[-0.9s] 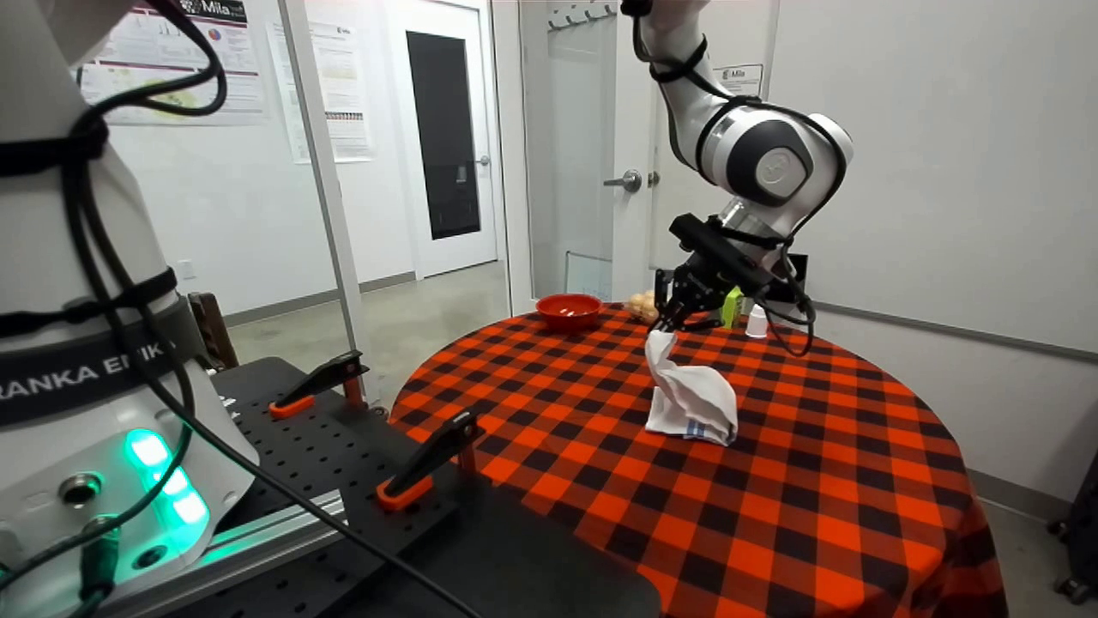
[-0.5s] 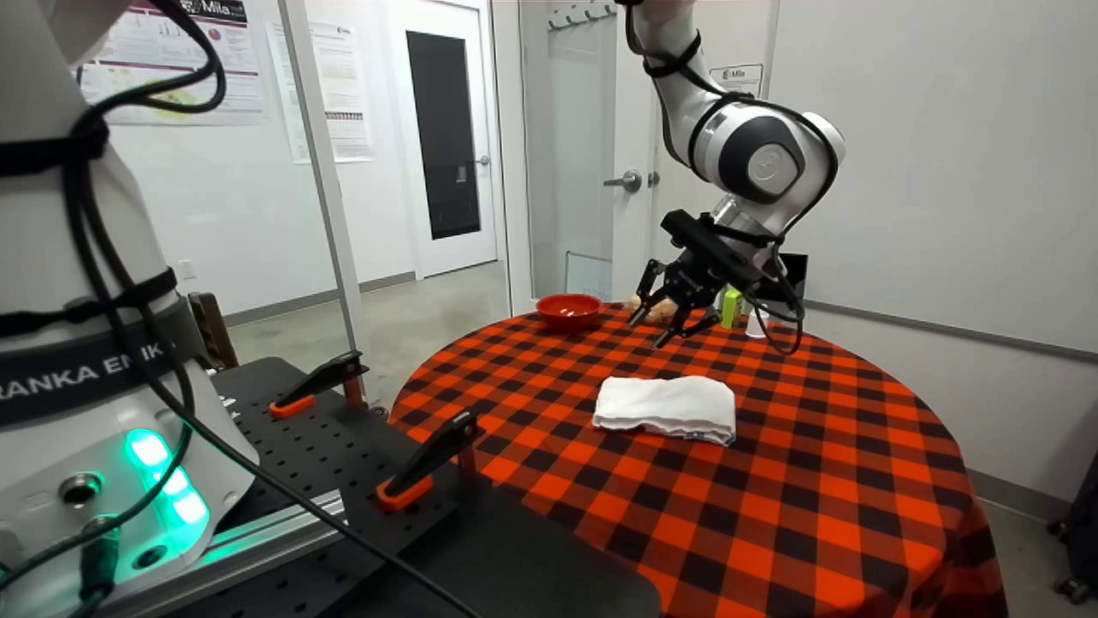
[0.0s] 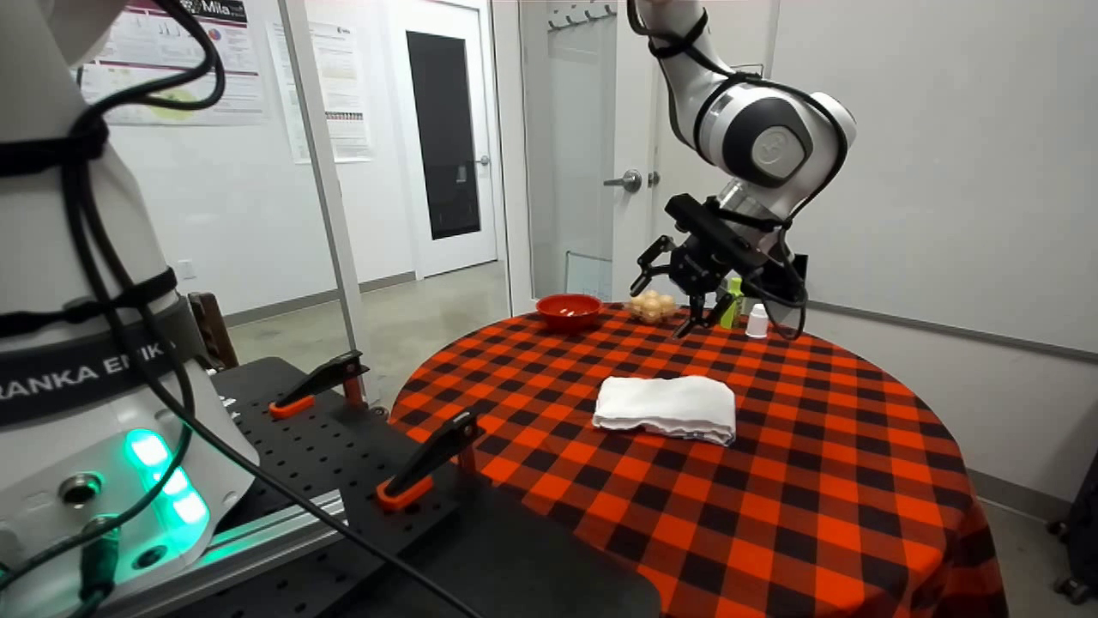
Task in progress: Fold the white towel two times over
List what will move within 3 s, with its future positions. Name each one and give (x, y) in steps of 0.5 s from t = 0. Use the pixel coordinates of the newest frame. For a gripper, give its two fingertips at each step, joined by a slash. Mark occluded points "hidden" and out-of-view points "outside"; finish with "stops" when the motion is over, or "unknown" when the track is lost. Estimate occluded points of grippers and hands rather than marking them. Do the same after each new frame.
gripper: (673, 340)/(634, 302) (704, 340)/(660, 303) (781, 344)/(728, 310) (803, 337)/(742, 303) (768, 289)/(702, 262) (714, 259)/(647, 242) (689, 240)/(619, 234)

